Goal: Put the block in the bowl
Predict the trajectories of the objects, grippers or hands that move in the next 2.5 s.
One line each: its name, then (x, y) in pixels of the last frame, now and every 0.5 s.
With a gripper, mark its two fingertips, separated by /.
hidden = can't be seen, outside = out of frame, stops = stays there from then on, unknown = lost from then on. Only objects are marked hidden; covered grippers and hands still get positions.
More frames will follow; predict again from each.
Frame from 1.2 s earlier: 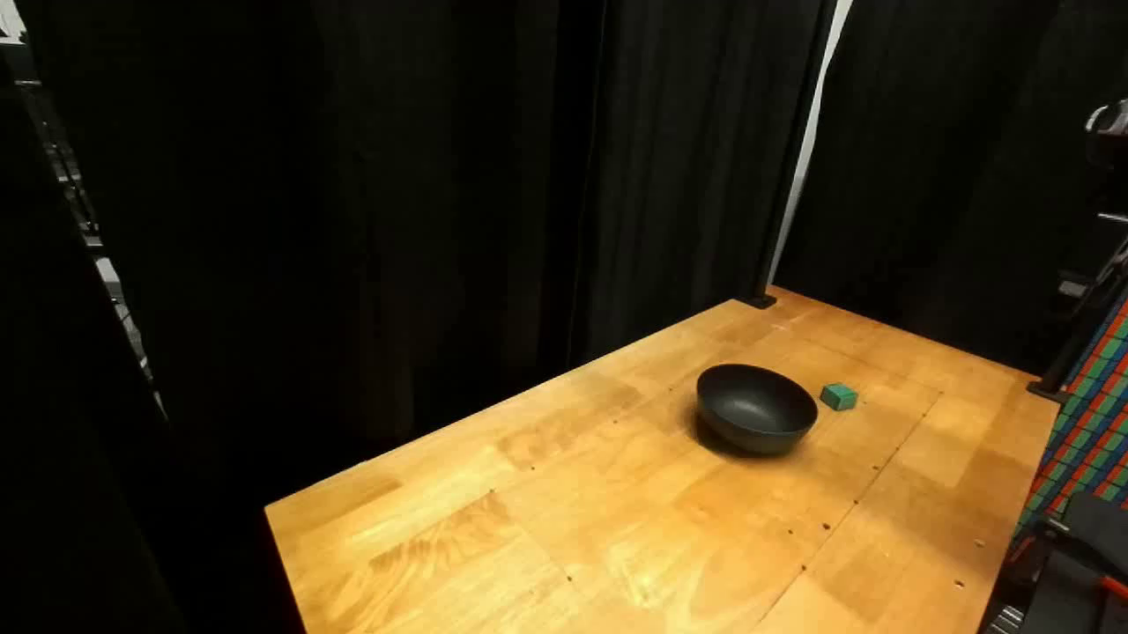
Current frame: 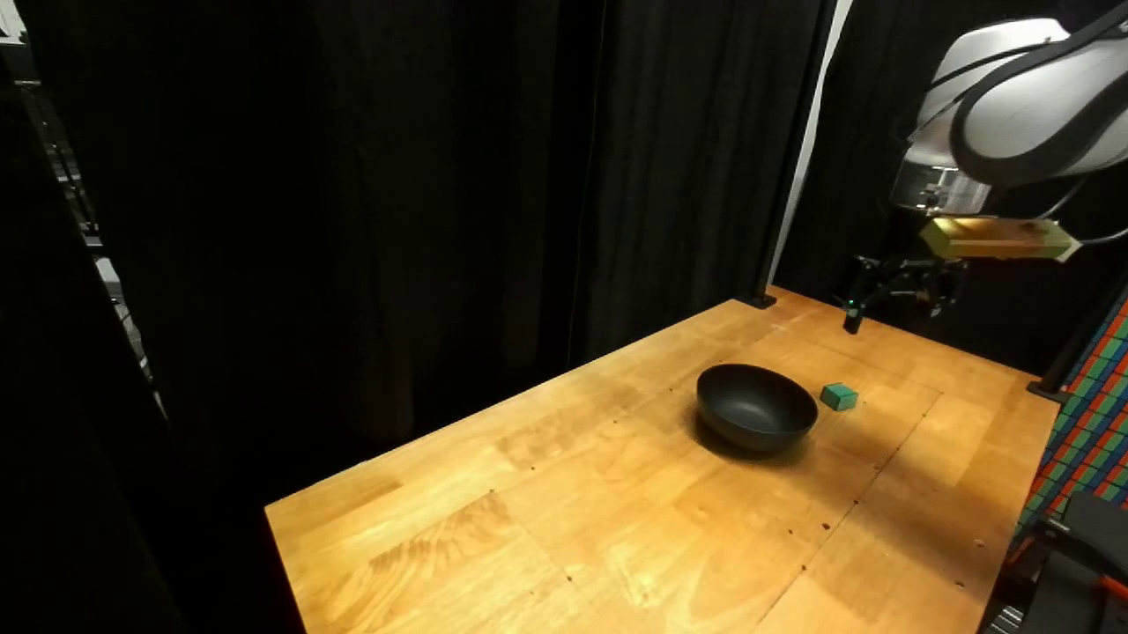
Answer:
green block: (839, 396) (839, 396) (840, 396) (847, 397) (851, 383) (815, 393)
gripper: (914, 330)/(854, 332) (864, 368)/(809, 368) (856, 381)/(809, 385) (866, 397)/(836, 401) (868, 399)/(850, 401) (843, 370)/(822, 367)

